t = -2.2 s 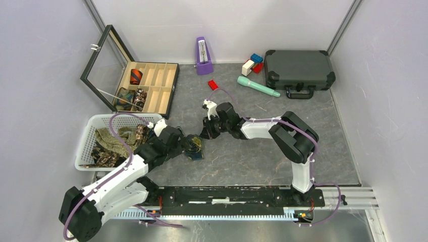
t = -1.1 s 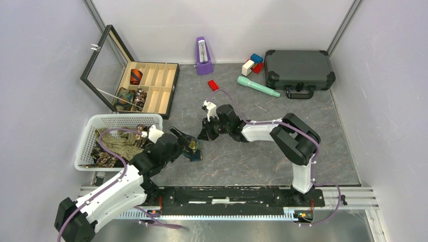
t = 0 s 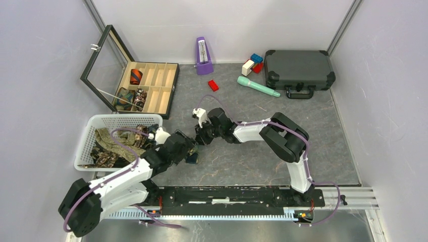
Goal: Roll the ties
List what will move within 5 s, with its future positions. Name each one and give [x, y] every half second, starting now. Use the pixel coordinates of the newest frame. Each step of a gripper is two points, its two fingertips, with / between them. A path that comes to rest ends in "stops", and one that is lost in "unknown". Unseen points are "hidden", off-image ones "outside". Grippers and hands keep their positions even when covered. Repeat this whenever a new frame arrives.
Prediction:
rolled blue and yellow patterned tie: [191, 153] [189, 156] [188, 156] [189, 156] [190, 156] [192, 157] [194, 159] [195, 160] [197, 161] stops
robot's left gripper: [183, 153]/[193, 141] [180, 157]/[191, 145] [179, 157]/[191, 145] [181, 157]/[193, 146] [190, 154]/[202, 146] [171, 143]/[186, 135] [157, 144]/[174, 137] [154, 146]/[171, 139] [154, 147]/[171, 140] [158, 147]/[176, 139] [166, 163]/[180, 156]
robot's right gripper: [195, 142]/[195, 141] [198, 145]/[198, 144] [199, 141]/[199, 141] [198, 135]/[198, 134] [199, 134]/[200, 133] [186, 134]/[189, 131] [167, 146]/[170, 142] [168, 152]/[171, 148] [178, 153]/[180, 150] [181, 148]/[184, 143] [213, 130]/[215, 128]

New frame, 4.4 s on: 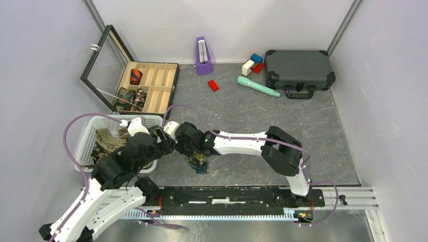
robot's left gripper: [156, 147]/[173, 141] [164, 159]/[180, 151] [181, 165]/[183, 164] [190, 168]/[190, 168] [194, 165]/[194, 165] [195, 164]/[196, 163] [184, 171]/[191, 168] [183, 169]/[185, 168] [194, 161]/[194, 161] [186, 166]/[189, 165] [179, 170]/[189, 165]
robot's right gripper: [180, 151]/[183, 147] [205, 135]/[208, 133] [209, 142]/[210, 141] [205, 147]/[206, 146] [201, 154]/[202, 152] [203, 153]/[204, 152] [206, 151]/[207, 150] [204, 151]/[204, 150] [202, 154]/[203, 153] [204, 156]/[204, 155] [211, 150]/[213, 147]

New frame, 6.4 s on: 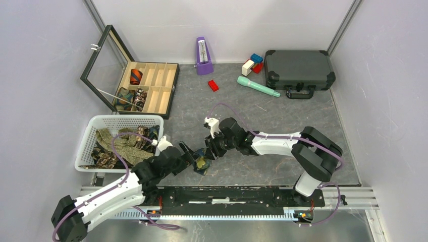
robot's left gripper: [186, 165]/[198, 156] [187, 164]/[198, 155] [190, 163]/[200, 155] [192, 162]/[202, 154] [194, 161]/[199, 156] [197, 161]/[202, 157] [200, 162]/[207, 160] [196, 161]/[207, 159] [197, 159]/[207, 158] [196, 169]/[200, 168] [198, 173]/[201, 172]
robot's right gripper: [204, 158]/[208, 154] [204, 158]/[207, 154] [203, 158]/[206, 155] [202, 159]/[205, 157] [202, 161]/[207, 156] [207, 149]/[215, 139] [205, 158]/[209, 150] [206, 156]/[210, 149] [207, 152]/[211, 146] [207, 156]/[211, 150] [205, 159]/[209, 153]

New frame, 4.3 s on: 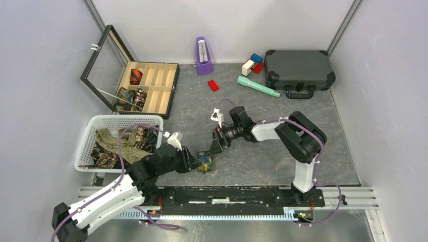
robot's left gripper: [198, 164]/[202, 164] [196, 173]/[200, 173] [199, 172]/[202, 171] [199, 172]/[202, 172] [197, 173]/[203, 172] [194, 172]/[205, 170] [193, 168]/[206, 168] [192, 166]/[206, 166] [186, 158]/[192, 157] [184, 164]/[187, 164] [191, 163]/[192, 163]
robot's right gripper: [208, 154]/[212, 149] [206, 157]/[210, 151] [205, 163]/[207, 157] [204, 165]/[206, 162] [204, 163]/[204, 163] [203, 166]/[205, 162] [201, 163]/[204, 159] [201, 149]/[207, 144] [220, 141]/[227, 136] [221, 155]/[224, 152] [213, 154]/[215, 152]

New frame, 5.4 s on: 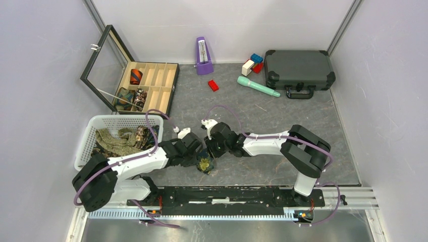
rolled blue and yellow patterned tie: [205, 162] [210, 160] [215, 157] [217, 156] [217, 156] [217, 156] [217, 158] [215, 160] stops
robot's left gripper: [195, 162]/[197, 162] [205, 157]/[206, 157] [207, 155]/[210, 154] [193, 158]/[208, 153] [201, 141]/[216, 142] [212, 144]/[222, 144] [213, 149]/[221, 150] [211, 154]/[219, 155] [208, 157]/[217, 157] [204, 161]/[214, 160] [207, 162]/[216, 162]
robot's right gripper: [208, 154]/[210, 153] [215, 150]/[216, 149] [223, 148]/[224, 147] [227, 147]/[229, 146] [236, 158]/[240, 155] [228, 175]/[229, 173] [222, 175]/[223, 174] [222, 166]/[223, 166] stops

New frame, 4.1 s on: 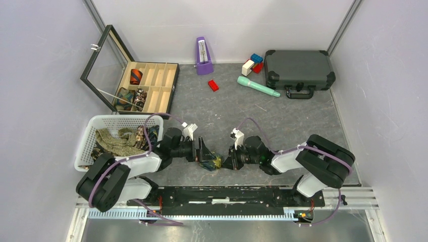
rolled blue and yellow patterned tie: [211, 162] [211, 160] [212, 160] [214, 160] [213, 154] [201, 124] [188, 98] [169, 88] hidden hidden hidden
robot's left gripper: [206, 158]/[216, 158] [204, 161]/[214, 160] [209, 162]/[217, 162] [213, 162]/[221, 161] [214, 162]/[219, 161] [210, 144]/[217, 144] [183, 98]/[191, 95] [162, 92]/[169, 86] [150, 88]/[155, 81] [152, 97]/[157, 90] [152, 100]/[155, 93]
robot's right gripper: [221, 165]/[222, 165] [221, 165]/[221, 164] [220, 164]/[220, 164] [220, 164]/[220, 164] [222, 164]/[223, 164] [231, 156]/[233, 155] [235, 155]/[237, 153] [236, 156]/[238, 155] stops

